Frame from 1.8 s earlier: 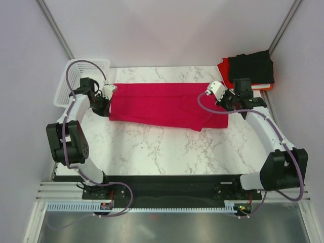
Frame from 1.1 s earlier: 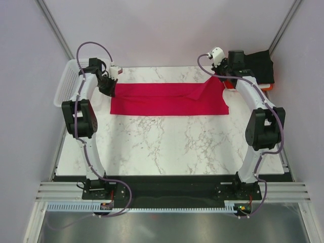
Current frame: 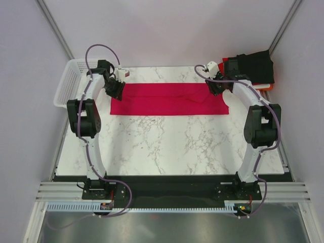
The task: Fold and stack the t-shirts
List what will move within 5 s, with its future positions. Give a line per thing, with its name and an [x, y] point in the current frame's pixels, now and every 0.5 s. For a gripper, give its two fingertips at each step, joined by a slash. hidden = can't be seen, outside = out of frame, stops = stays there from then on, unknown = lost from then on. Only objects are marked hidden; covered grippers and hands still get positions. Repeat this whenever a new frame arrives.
crimson t-shirt: [170, 99] [170, 99] [170, 99] [170, 99] [169, 99] [169, 99] [168, 102] [165, 110] [160, 121] [158, 125] [156, 127]
robot's left gripper: [119, 99]/[121, 100] [120, 108]/[122, 108] [120, 108]/[122, 108] [120, 108]/[122, 108] [120, 108]/[122, 109] [116, 104]/[120, 110] [118, 113]/[119, 116] [119, 136]/[119, 136] [127, 159]/[127, 159] [143, 163]/[143, 163] [158, 160]/[158, 163]
robot's right gripper: [210, 92]/[214, 88] [202, 103]/[205, 99] [199, 103]/[201, 100] [200, 98]/[200, 98] [185, 82]/[188, 77] [197, 84]/[201, 79] [198, 90]/[202, 85] [204, 90]/[208, 86] [201, 100]/[204, 97] [191, 87]/[194, 84] [184, 85]/[189, 80]

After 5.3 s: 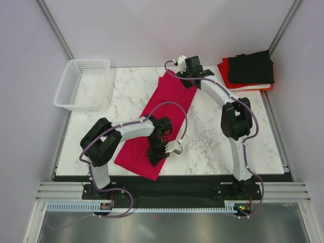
crimson t-shirt: [156, 127] [157, 127] [162, 120] [166, 119] [167, 119] [167, 119] [167, 119] [167, 119] [167, 118] [168, 110] [170, 100]
robot's left gripper: [155, 164]/[155, 166] [158, 164]/[158, 166] [175, 156]/[175, 158] [180, 158]/[180, 159] [181, 152]/[181, 155] [141, 127]/[146, 128] [140, 159]/[145, 156] [141, 166]/[147, 163] [145, 165]/[146, 164] [151, 140]/[151, 140] [154, 114]/[154, 114]
robot's right gripper: [185, 85]/[191, 81] [183, 96]/[188, 92] [179, 88]/[185, 83] [179, 87]/[184, 83] [183, 86]/[189, 81] [194, 105]/[201, 104] [189, 154]/[195, 157] [186, 163]/[192, 165] [186, 166]/[189, 167] [188, 142]/[188, 142] [188, 109]/[188, 109]

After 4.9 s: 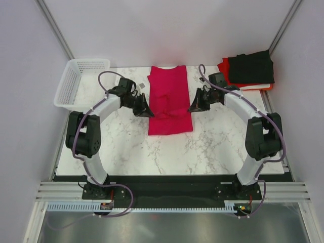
robot's left gripper: [154, 116]/[154, 116] [154, 108]/[154, 108] [148, 108]/[152, 107] [145, 135]/[152, 130] [147, 134]/[153, 130] [149, 131]/[152, 129] [151, 130]/[151, 130] [150, 122]/[150, 122] [150, 118]/[150, 118] [153, 82]/[153, 82] [146, 80]/[154, 80]
robot's right gripper: [189, 111]/[189, 111] [187, 106]/[187, 106] [188, 105]/[194, 107] [191, 125]/[196, 128] [189, 126]/[194, 129] [189, 127]/[192, 130] [191, 128]/[191, 128] [194, 126]/[194, 126] [195, 123]/[195, 123] [193, 83]/[193, 83] [189, 77]/[196, 78]

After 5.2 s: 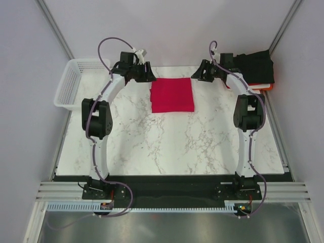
crimson t-shirt: [172, 95] [172, 95] [172, 95] [172, 95] [172, 95] [174, 95] [179, 93] [196, 85] [214, 80] [233, 76] [253, 72]
robot's left gripper: [150, 80]/[156, 80] [162, 103]/[165, 102] [164, 110]/[167, 108] [164, 109]/[168, 107] [150, 95]/[156, 93] [149, 98]/[154, 97] [151, 97]/[158, 95] [153, 100]/[160, 99] [160, 103]/[167, 103] [161, 103]/[168, 104] [161, 103]/[170, 104]
robot's right gripper: [192, 78]/[198, 80] [191, 90]/[195, 94] [187, 93]/[191, 97] [185, 96]/[187, 98] [186, 97]/[186, 97] [186, 97]/[186, 97] [194, 92]/[194, 92] [209, 80]/[209, 80] [218, 64]/[218, 64] [251, 50]/[252, 50] [264, 59]/[282, 55]

